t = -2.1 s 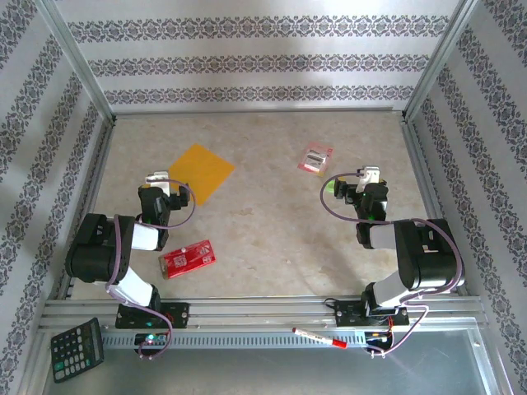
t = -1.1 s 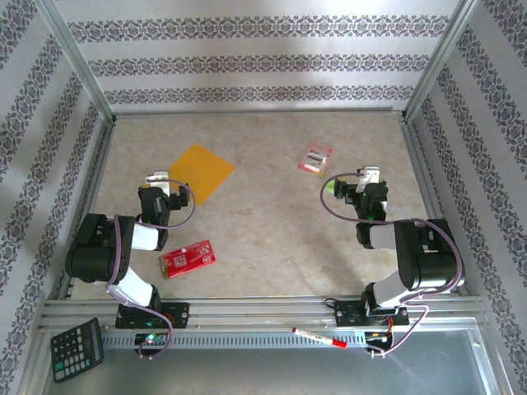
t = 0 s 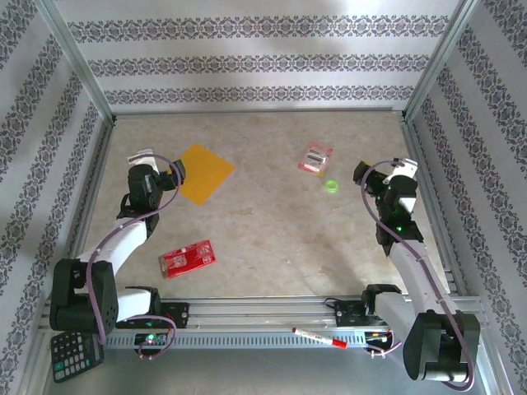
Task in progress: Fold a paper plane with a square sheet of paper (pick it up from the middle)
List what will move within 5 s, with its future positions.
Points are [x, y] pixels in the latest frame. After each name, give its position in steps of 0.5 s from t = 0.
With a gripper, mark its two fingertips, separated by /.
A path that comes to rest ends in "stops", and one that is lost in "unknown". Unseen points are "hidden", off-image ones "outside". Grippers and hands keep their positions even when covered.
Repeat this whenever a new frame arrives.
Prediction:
orange square paper sheet: [198, 174] [198, 174] [198, 174] [198, 174] [198, 174] [198, 175] [213, 183] [232, 194] [243, 200] stops
robot's left gripper: [147, 169]/[175, 162] [173, 180]/[203, 175] [171, 186]/[199, 182] [180, 164]/[207, 167] [188, 161]/[211, 169] [189, 172]/[211, 177] [224, 192]/[250, 197] [232, 193]/[256, 203] [233, 191]/[255, 202] [233, 191]/[255, 202] [236, 194]/[252, 201]
robot's right gripper: [365, 163]/[392, 174] [319, 169]/[347, 175] [325, 176]/[350, 183] [311, 186]/[338, 186] [311, 186]/[338, 185] [312, 185]/[339, 185] [312, 185]/[339, 184] [316, 185]/[343, 185] stops

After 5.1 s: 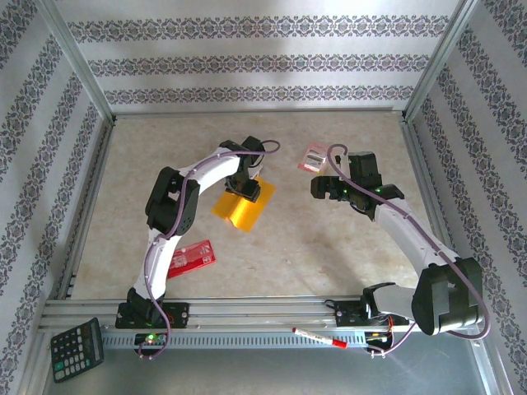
orange square paper sheet: [244, 202] [271, 198] [277, 211] [271, 217] [268, 220] [268, 220] [267, 219] [265, 218] [263, 219] stops
robot's left gripper: [239, 196]/[251, 201] [268, 197]/[272, 196] [272, 209]/[276, 207] [266, 215]/[271, 213] [262, 219]/[268, 218] [262, 219]/[270, 217] [259, 219]/[272, 216] [257, 219]/[265, 218] stops
robot's right gripper: [316, 185]/[343, 186] [315, 187]/[342, 188] [302, 194]/[328, 194] [289, 204]/[309, 207] [279, 211]/[288, 214] [276, 210]/[282, 212] [274, 209]/[278, 210] [271, 207]/[275, 208] [277, 198]/[282, 200] [287, 205]/[293, 206] [293, 208]/[299, 210]

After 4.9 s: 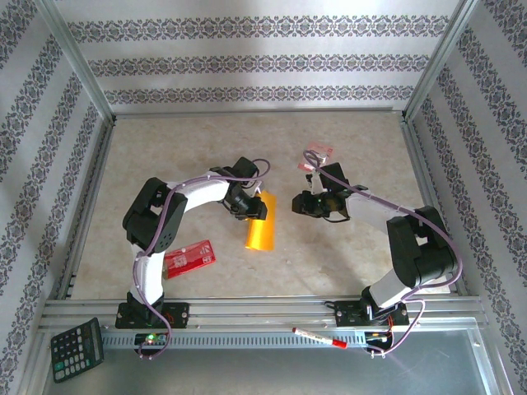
robot's left gripper: [255, 220]/[263, 220] [255, 220]/[262, 220] [255, 220]/[262, 220] [255, 220]/[261, 220] [254, 220]/[261, 221] [254, 221]/[260, 221] [247, 225]/[253, 226] stops
robot's right gripper: [293, 208]/[299, 209] [295, 208]/[301, 210] [295, 209]/[301, 210] [296, 208]/[302, 209] [299, 208]/[304, 209] [310, 203]/[315, 204] [313, 207]/[319, 209] stops

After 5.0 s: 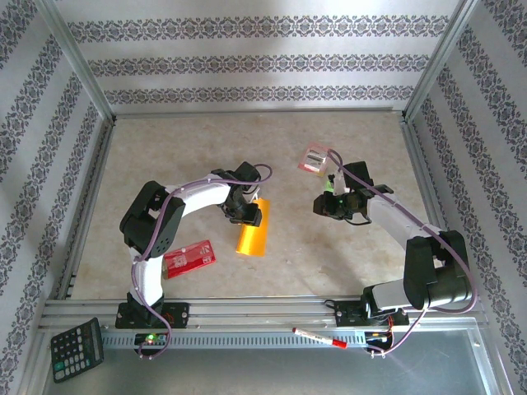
robot's right gripper: [315, 209]/[321, 211] [315, 209]/[321, 211] [315, 209]/[321, 211] [315, 209]/[321, 211] [315, 209]/[321, 211] [315, 209]/[321, 211] [315, 209]/[321, 211] [315, 209]/[321, 211] [314, 210]/[320, 211] [292, 215]/[293, 216] [266, 228]/[266, 228]

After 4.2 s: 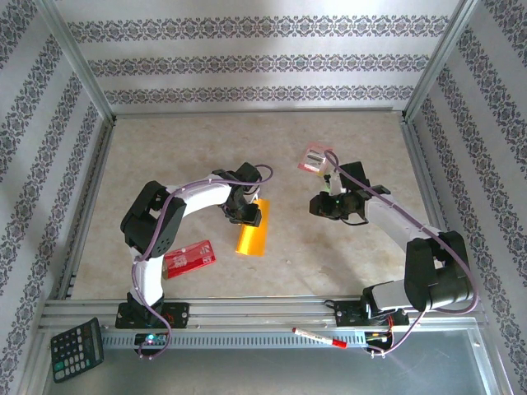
robot's right gripper: [310, 210]/[316, 211] [278, 221]/[278, 221] [263, 230]/[263, 230] [260, 231]/[260, 231] stops

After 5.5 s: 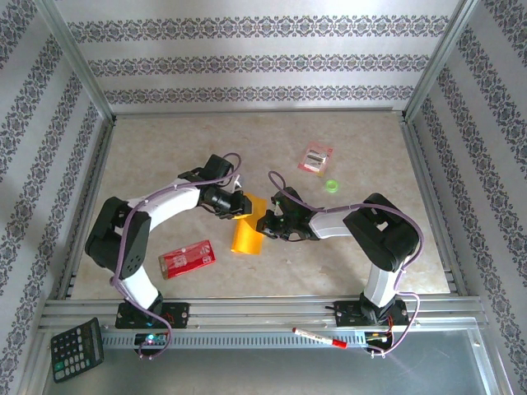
robot's left gripper: [247, 215]/[252, 214] [245, 222]/[248, 221] [246, 220]/[249, 219] [242, 222]/[246, 221] [243, 213]/[246, 211] [245, 203]/[249, 202] [242, 202]/[246, 200] [243, 220]/[247, 218] [237, 231]/[242, 229] [237, 241]/[241, 239] [236, 245]/[241, 243]

